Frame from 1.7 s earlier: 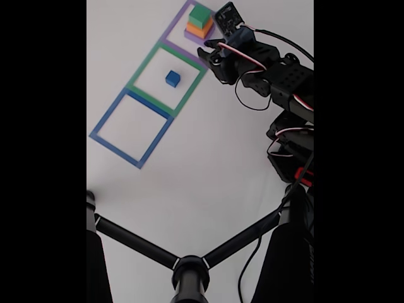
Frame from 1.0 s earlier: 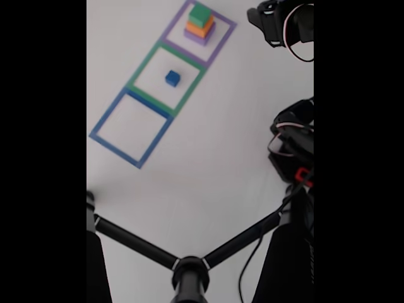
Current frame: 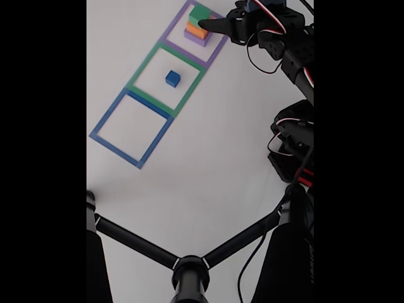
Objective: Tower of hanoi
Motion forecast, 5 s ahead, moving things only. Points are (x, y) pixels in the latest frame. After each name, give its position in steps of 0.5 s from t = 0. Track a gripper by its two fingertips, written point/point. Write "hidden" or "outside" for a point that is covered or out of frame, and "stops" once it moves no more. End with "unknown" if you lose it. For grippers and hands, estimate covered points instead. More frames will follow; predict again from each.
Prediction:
black robot gripper: (199, 23)/(236, 3) (191, 21)/(227, 1) (185, 21)/(219, 1) (181, 29)/(214, 6) (178, 28)/(210, 7) (181, 25)/(206, 8) (184, 21)/(205, 9) (185, 18)/(203, 8) (179, 11)/(197, 4) (173, 12)/(190, 7) (171, 43)/(185, 26)

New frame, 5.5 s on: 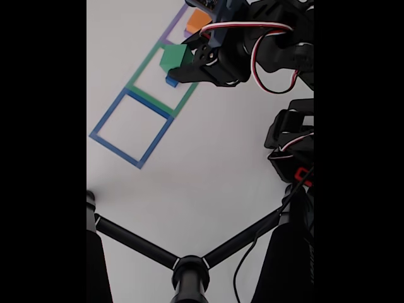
green cube: (176, 60) (161, 87) (146, 114) (144, 125) (139, 128) stops
black robot gripper: (169, 74)/(181, 44) (156, 100)/(166, 74) (143, 126)/(150, 103) (141, 136)/(146, 114) (136, 138)/(140, 118) (132, 142)/(137, 116) (125, 136)/(130, 108) (150, 102)/(155, 84) (193, 66)/(198, 58) (204, 62)/(216, 47) (179, 72)/(201, 45)

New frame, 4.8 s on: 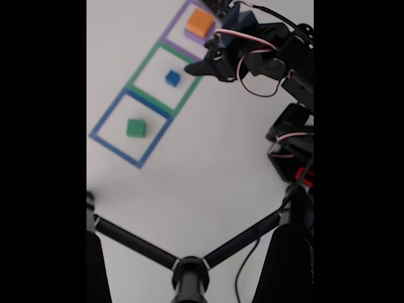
black robot gripper: (185, 69)/(205, 44) (171, 76)/(194, 47) (166, 91)/(186, 61) (162, 96)/(181, 66) (160, 94)/(179, 66) (158, 96)/(175, 69) (159, 94)/(173, 71) (163, 88)/(174, 73) (163, 84)/(172, 70) (161, 80)/(170, 66) (165, 92)/(172, 75)

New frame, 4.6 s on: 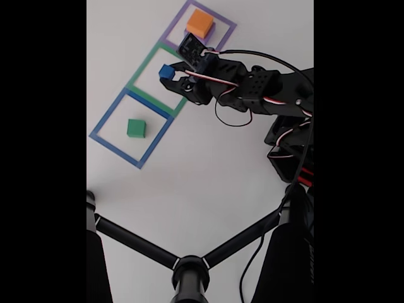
small blue cube: (167, 73) (171, 86) (176, 99) (161, 114) (144, 120) (138, 123) (134, 125) stops
black robot gripper: (160, 80)/(169, 66) (166, 95)/(173, 78) (171, 110)/(176, 90) (158, 124)/(162, 104) (140, 129)/(144, 111) (133, 132)/(137, 115) (130, 134)/(133, 117) (127, 134)/(131, 116) (125, 136)/(129, 113) (123, 137)/(128, 110) (124, 127)/(132, 95)

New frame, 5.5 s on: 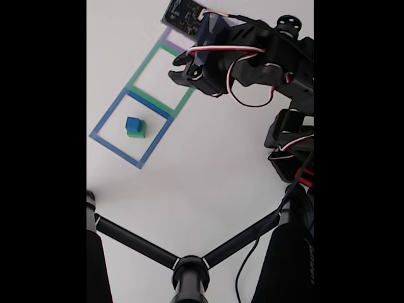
black robot gripper: (169, 74)/(173, 63) (215, 38)/(222, 28) (231, 18)/(248, 5) (205, 25)/(237, 4) (191, 32)/(229, 9) (187, 31)/(229, 5) (184, 35)/(224, 7) (181, 36)/(218, 9) (177, 36)/(212, 10) (176, 36)/(209, 11) (177, 35)/(208, 13)

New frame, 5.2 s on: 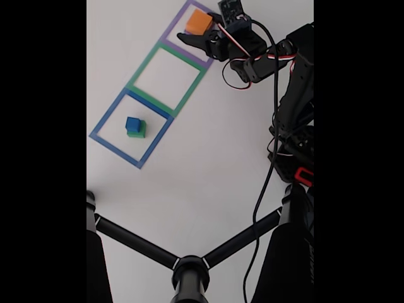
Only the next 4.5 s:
orange block: (199, 23) (198, 23) (198, 21) (190, 21) (182, 20) (174, 16) (192, 34) (193, 45) (178, 64) (176, 71)
black robot gripper: (177, 35)/(207, 13) (181, 29)/(206, 13) (185, 25)/(206, 13) (177, 27)/(198, 12) (169, 28)/(190, 12) (160, 25)/(182, 3) (181, 48)/(201, 17) (181, 58)/(201, 27) (167, 74)/(184, 51) (165, 80)/(181, 60)

